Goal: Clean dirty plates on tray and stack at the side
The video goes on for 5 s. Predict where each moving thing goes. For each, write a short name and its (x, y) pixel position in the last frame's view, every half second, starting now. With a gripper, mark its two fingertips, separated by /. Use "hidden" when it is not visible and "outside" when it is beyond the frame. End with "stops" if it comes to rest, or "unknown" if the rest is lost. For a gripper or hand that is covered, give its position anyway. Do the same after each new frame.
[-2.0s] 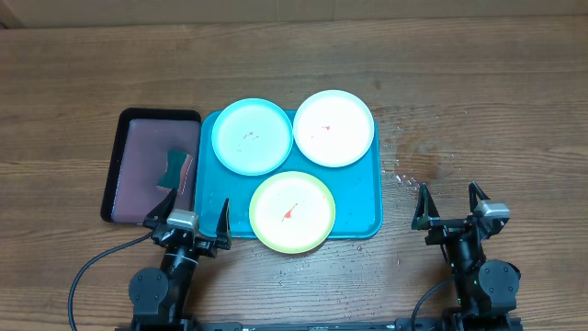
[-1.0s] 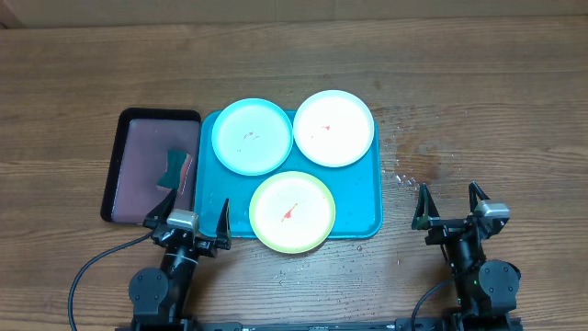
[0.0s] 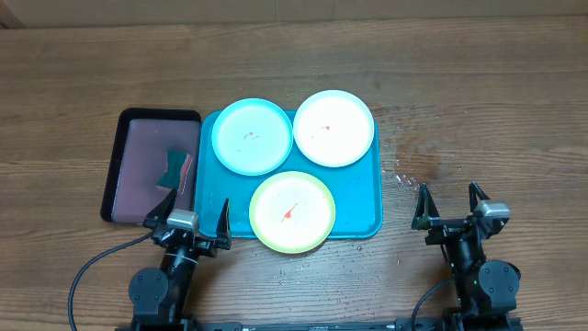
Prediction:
green and pink sponge: (175, 171) (175, 171) (175, 171) (175, 171) (175, 171) (175, 171) (175, 171) (174, 170) (170, 165) (149, 146) (144, 145)
robot's left gripper: (178, 190)/(226, 200) (178, 190)/(226, 200) (172, 201)/(220, 204) (158, 198)/(209, 197) (163, 187)/(213, 183) (136, 163)/(184, 151) (151, 159)/(179, 157) (177, 169)/(177, 168) (172, 163)/(172, 163) (148, 143)/(148, 143) (144, 148)/(144, 148)
robot's right gripper: (423, 186)/(470, 184) (423, 186)/(470, 184) (418, 187)/(463, 184) (404, 170)/(448, 167) (366, 172)/(404, 166) (337, 181)/(373, 166) (338, 176)/(375, 161) (340, 175)/(373, 162) (338, 179)/(374, 165) (338, 175)/(375, 162) (338, 173)/(374, 160)

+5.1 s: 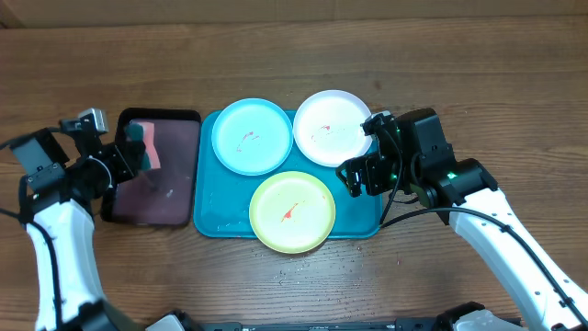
green and pink sponge: (143, 145) (146, 147) (149, 149) (159, 152) (158, 160) (162, 162) (184, 165) (242, 172) (307, 183) (302, 190) (298, 198)
robot's left gripper: (142, 145)/(142, 145) (142, 141)/(142, 141) (148, 148)/(148, 148) (159, 151)/(159, 151) (156, 160)/(156, 160) (156, 162)/(156, 162) (174, 162)/(174, 162) (257, 159)/(257, 159) (309, 189)/(310, 189) (304, 206)/(304, 206) (297, 198)/(297, 198)
robot's right gripper: (338, 173)/(374, 160) (339, 174)/(375, 161) (333, 192)/(364, 184) (327, 208)/(350, 201) (324, 211)/(338, 206) (330, 210)/(335, 208) (333, 210)/(333, 210) (336, 208)/(336, 208) (338, 201)/(338, 201) stops

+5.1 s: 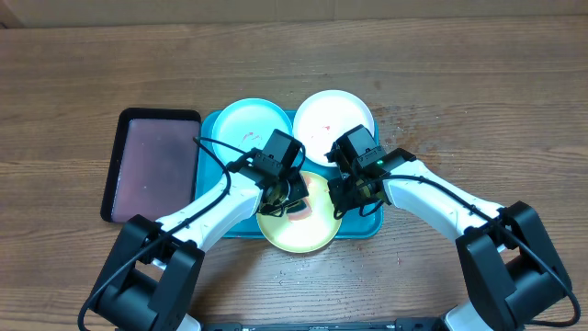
green and pink sponge: (297, 200) (302, 202) (309, 209) (303, 205) (298, 201) (307, 205) (307, 203) (293, 190) (278, 177) (235, 172) (192, 167)
yellow-green plate: (299, 211) (301, 214) (302, 215) (301, 214) (302, 212) (303, 212) (304, 212) (304, 212) (304, 212) (309, 189) (314, 166)
robot's left gripper: (293, 195)/(293, 195) (303, 200)/(304, 200) (310, 211)/(310, 211) (291, 197)/(291, 197) (302, 203)/(303, 203) (310, 202)/(310, 202) (304, 206)/(304, 206) (284, 198)/(284, 198) (261, 172)/(261, 172) (194, 157)/(194, 157) (170, 165)/(170, 165)
robot's right gripper: (338, 200)/(338, 200) (340, 200)/(340, 200) (339, 201)/(340, 201) (339, 200)/(339, 200) (341, 198)/(341, 198) (341, 198)/(341, 198) (341, 198)/(341, 198) (341, 198)/(341, 198) (339, 204)/(348, 201) (337, 202)/(337, 202) (349, 156)/(349, 155)

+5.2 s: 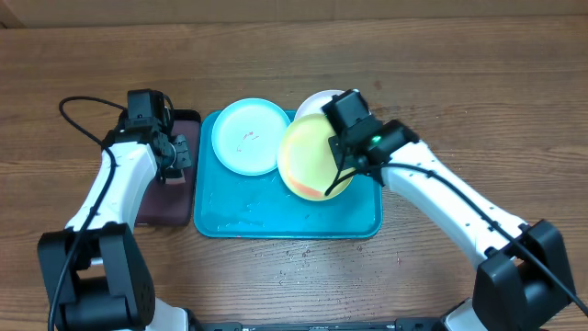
yellow-green plate: (316, 157) (311, 141) (300, 134) (300, 128) (321, 121) (346, 121) (378, 130) (410, 139) (423, 143) stops
robot's left gripper: (172, 160)/(172, 160) (160, 163)/(173, 160) (153, 155)/(175, 151) (156, 154)/(176, 150) (167, 150)/(167, 150) (151, 159)/(180, 153) (166, 166)/(171, 166) (160, 172)/(176, 169) (153, 164)/(178, 159) stops
robot's right gripper: (356, 142)/(356, 142) (346, 135)/(346, 135) (334, 132)/(334, 132) (335, 128)/(335, 128) (345, 126)/(345, 126) (413, 116)/(413, 116) (467, 128)/(467, 128) (465, 131)/(467, 133) (456, 144)/(457, 144) (390, 132)/(401, 134) (322, 135)/(337, 130)

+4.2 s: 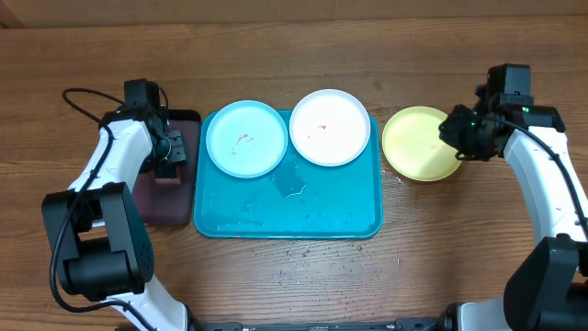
light blue plate: (246, 139) (246, 139) (246, 139) (247, 139) (249, 144) (250, 160) (250, 169) stops
robot's left gripper: (155, 163)/(180, 158) (157, 164)/(182, 158) (157, 164)/(182, 158) (157, 164)/(182, 158) (157, 164)/(182, 158) (157, 164)/(181, 158) (161, 163)/(178, 159) (164, 163)/(176, 160) (170, 164)/(171, 164) (166, 158)/(167, 158) (155, 146)/(155, 145)
robot's right gripper: (442, 135)/(445, 137) (359, 139)/(373, 138) (300, 138)/(316, 135) (279, 162)/(293, 163) (278, 162)/(289, 164) (289, 174)/(291, 174) stops

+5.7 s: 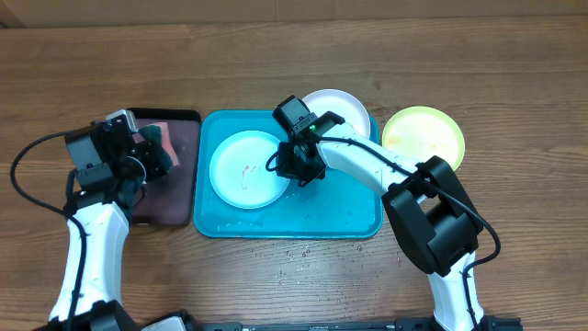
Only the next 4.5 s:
green and pink sponge: (160, 145) (163, 147) (161, 147) (184, 146) (245, 162) (254, 169) (245, 160) (248, 168) (220, 166) (185, 161)
robot's left gripper: (160, 148)/(160, 148) (159, 149)/(159, 149) (159, 149)/(160, 149) (177, 151)/(177, 151) (251, 161)/(251, 161) (253, 169)/(253, 169) (238, 161)/(238, 161) (251, 165)/(252, 165) (231, 163)/(231, 163) (185, 156)/(185, 156)

